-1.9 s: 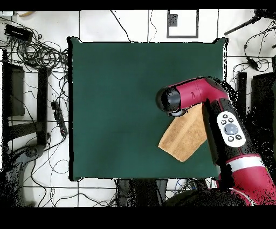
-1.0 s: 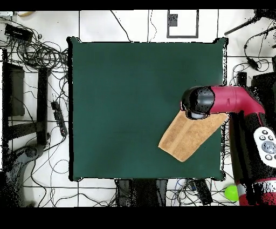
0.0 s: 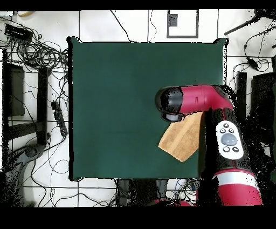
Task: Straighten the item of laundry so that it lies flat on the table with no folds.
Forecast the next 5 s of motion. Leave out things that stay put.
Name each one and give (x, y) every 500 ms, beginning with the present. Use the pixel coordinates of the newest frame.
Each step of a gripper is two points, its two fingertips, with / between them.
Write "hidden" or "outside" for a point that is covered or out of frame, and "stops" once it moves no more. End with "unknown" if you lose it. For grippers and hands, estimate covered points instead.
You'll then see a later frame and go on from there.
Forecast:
gripper: (175, 111)/(184, 112) (171, 115)/(179, 117) (165, 122)/(173, 125) (166, 122)/(172, 125) (166, 122)/(172, 124) (167, 121)/(173, 124) (171, 122)/(178, 125) (177, 122)/(184, 124) (180, 122)/(186, 124) (184, 121)/(184, 121) (184, 121)/(184, 121)

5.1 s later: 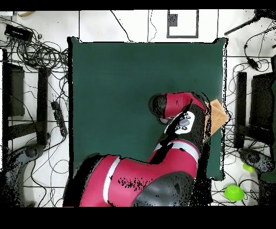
tan towel: (194, 126) (193, 126) (190, 126) (189, 125) (187, 124) (184, 124) (177, 121) (164, 116) (155, 113) stops
gripper: (184, 121)/(184, 121) (180, 121)/(180, 121) (179, 120)/(179, 120) (176, 120)/(176, 120) (174, 119)/(174, 119) (169, 118)/(169, 118) (159, 112)/(159, 112) (142, 108)/(142, 108) (131, 106)/(131, 107) (124, 103)/(127, 110) (125, 103)/(129, 109)

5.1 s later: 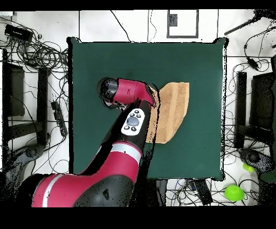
gripper: (126, 103)/(130, 109) (135, 102)/(139, 108) (153, 96)/(157, 104) (167, 95)/(171, 103) (169, 98)/(173, 106) (168, 100)/(171, 108) (163, 99)/(166, 107) (159, 100)/(163, 108) (162, 98)/(166, 105) (165, 95)/(169, 102) (171, 95)/(174, 103)

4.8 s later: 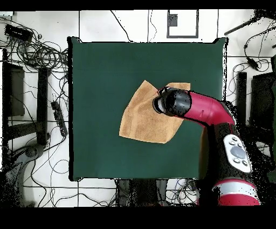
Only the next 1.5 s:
gripper: (166, 95)/(170, 103) (184, 98)/(185, 107) (199, 104)/(200, 112) (187, 103)/(188, 110)

